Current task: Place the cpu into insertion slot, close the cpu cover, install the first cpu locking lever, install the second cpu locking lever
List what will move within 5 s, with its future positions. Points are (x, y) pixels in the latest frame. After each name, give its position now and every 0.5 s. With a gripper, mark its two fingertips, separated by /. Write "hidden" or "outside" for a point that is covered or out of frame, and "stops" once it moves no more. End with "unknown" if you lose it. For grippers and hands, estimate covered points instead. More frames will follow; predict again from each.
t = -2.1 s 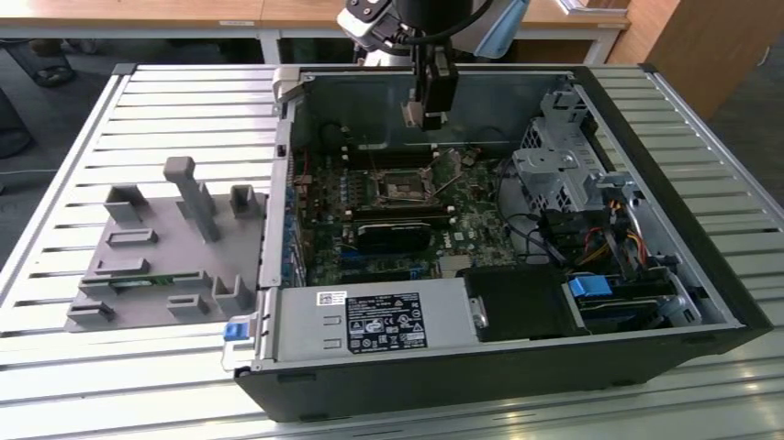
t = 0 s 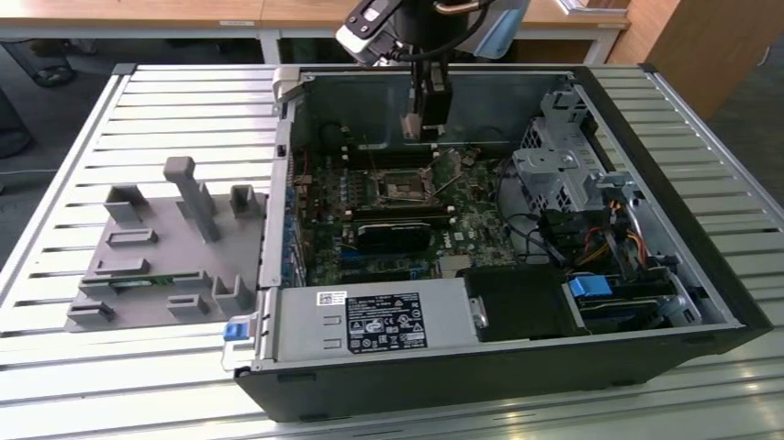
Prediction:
square silver cpu chip: (419, 126) (417, 131) (415, 136) (413, 141) (410, 144) (410, 147) (408, 151) (407, 154) (407, 156) (406, 159) (405, 163)
gripper: (431, 162)/(425, 137) (431, 167)/(423, 142) (430, 171)/(422, 146) (427, 175)/(419, 151) (422, 179)/(415, 155) (420, 182)/(413, 158) (420, 185)/(412, 162) (419, 188)/(412, 165) (418, 191)/(412, 168) stops

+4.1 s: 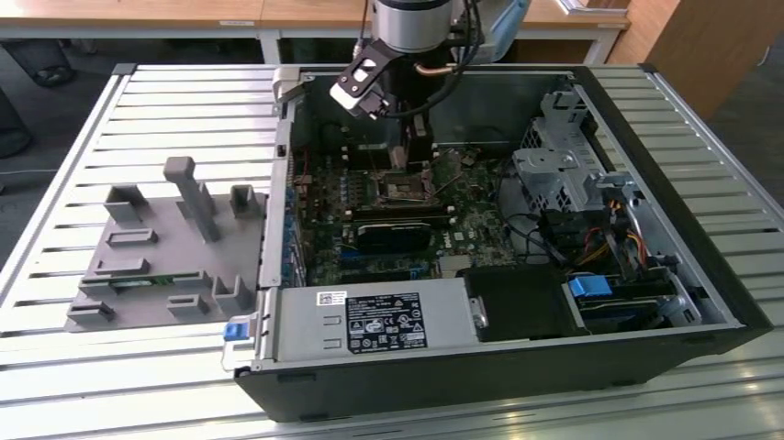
square silver cpu chip: (407, 156) (406, 160) (405, 163) (405, 166) (405, 169) (404, 172) (404, 175) (403, 178) stops
gripper: (418, 192)/(412, 168) (418, 194)/(411, 171) (417, 197)/(411, 174) (417, 200)/(411, 177) (416, 202)/(410, 179) (415, 205)/(410, 182) (414, 208)/(409, 186) (415, 210)/(409, 187) stops

